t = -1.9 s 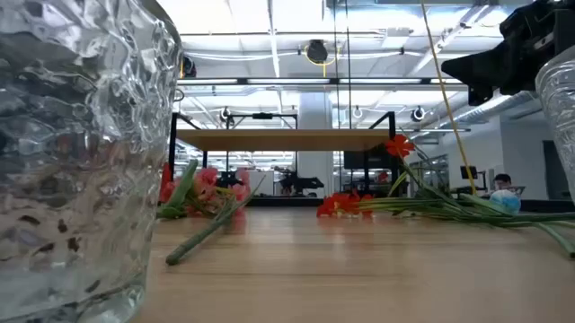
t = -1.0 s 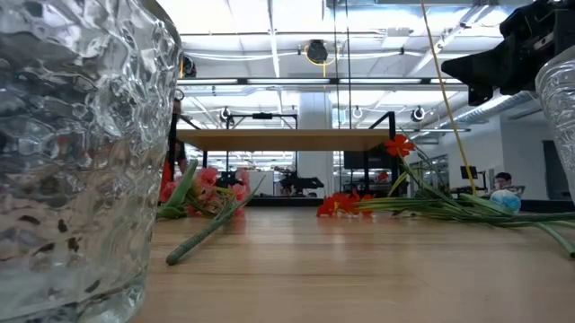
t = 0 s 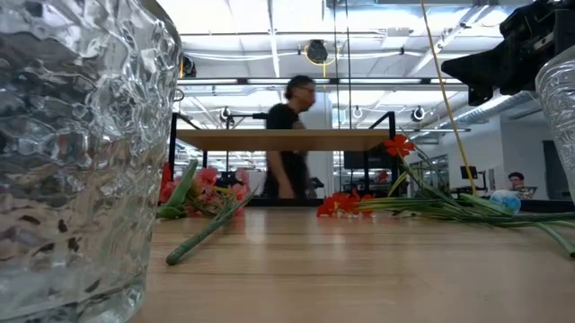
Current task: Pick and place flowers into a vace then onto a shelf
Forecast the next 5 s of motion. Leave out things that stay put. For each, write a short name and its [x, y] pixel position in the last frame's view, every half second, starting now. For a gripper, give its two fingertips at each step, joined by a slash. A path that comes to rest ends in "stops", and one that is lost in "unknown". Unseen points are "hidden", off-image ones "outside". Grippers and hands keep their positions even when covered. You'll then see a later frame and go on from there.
light blue flower: [516, 205] [516, 205] [516, 205] [516, 205] [516, 205] [516, 205] [516, 205] [516, 205] [516, 205] [516, 205] [519, 154]
robot's left gripper: [173, 99]/[169, 96] [173, 99]/[169, 96] [177, 108]/[177, 106] stops
robot's right gripper: [442, 75]/[442, 76] [446, 36]/[446, 37] outside outside outside [421, 62]/[421, 62] [533, 131]/[537, 132] [512, 170]/[539, 173] [488, 187]/[524, 189] [494, 202]/[521, 204] [501, 196]/[503, 197]

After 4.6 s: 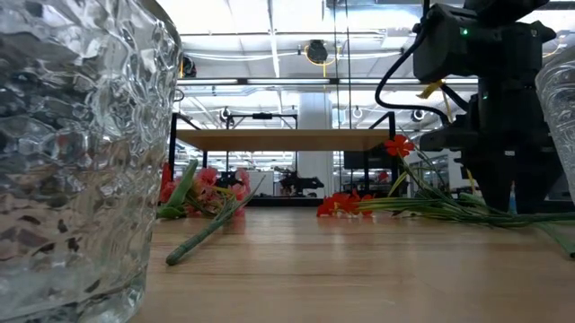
light blue flower: [516, 205] [520, 142] [525, 78] [528, 27] hidden hidden hidden hidden hidden hidden hidden
robot's right gripper: [498, 203]/[519, 204] [496, 185]/[496, 186] [457, 91]/[458, 91] outside outside outside outside outside outside outside outside

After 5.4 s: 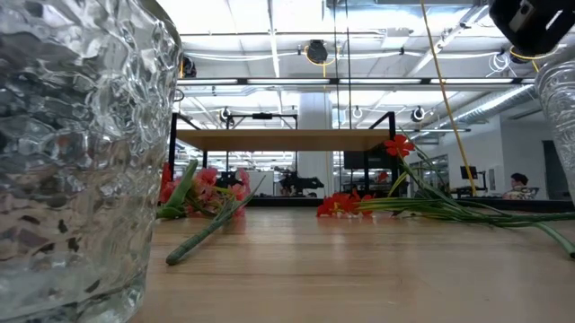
red flower spray with long leaves: [428, 199] [428, 199] [428, 199] [428, 199] [428, 199] [433, 201] [433, 200] [423, 193] [411, 183] [400, 174] [413, 79]
dark flower bud on curved stem: [497, 220] [497, 220] [497, 220] [497, 220] [497, 220] [497, 220] [497, 220] [496, 219] [495, 218] [494, 217] [483, 218]
robot's right gripper: outside outside outside [392, 27]/[405, 57] [399, 124]/[421, 144] [414, 176]/[440, 190] [409, 143]/[434, 159] [428, 175]/[453, 185] [429, 188]/[439, 192] [415, 150]/[415, 150] [422, 60]/[422, 60]

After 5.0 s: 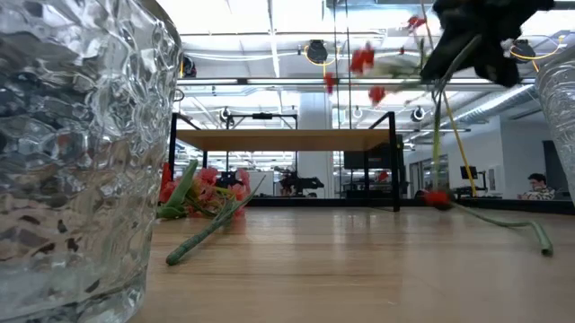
red flower spray with long leaves: [413, 79] [404, 14] hidden hidden hidden hidden hidden hidden hidden [490, 13] [439, 16]
ribbed clear glass vase: [560, 117] [560, 117] [560, 117] [560, 117] [562, 115] [568, 108] [566, 111] [563, 114] stops
robot's right gripper: [422, 60]/[422, 60] outside outside outside outside outside outside outside outside outside outside

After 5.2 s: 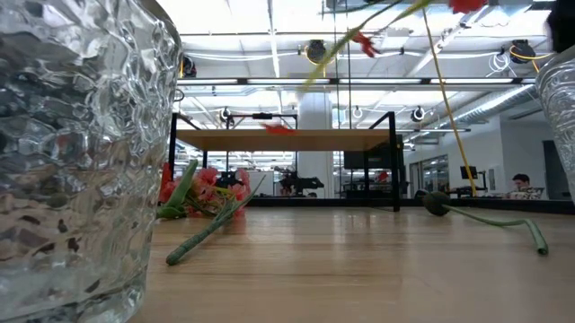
red flower spray with long leaves: [413, 18] [368, 25] [372, 29] stops
dark flower bud on curved stem: [483, 219] [483, 219] [483, 219] [483, 219] [483, 219] [485, 180] [488, 131] [490, 92] hidden hidden hidden
robot's right gripper: [526, 86]/[552, 125] [456, 167]/[490, 179] [438, 187]/[466, 191] [447, 210]/[470, 216] [456, 214]/[468, 216] [459, 200]/[460, 200] [452, 131]/[452, 131] [455, 36]/[455, 36] outside outside outside

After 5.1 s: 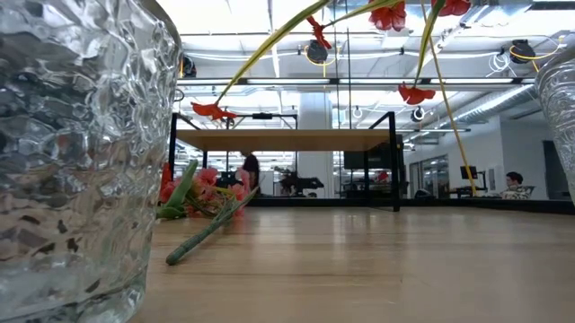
red flower spray with long leaves: [372, 29] [372, 29] [372, 29] [372, 29] [378, 28] [383, 28] [376, 36] [374, 28] [383, 26] [395, 25] [402, 25]

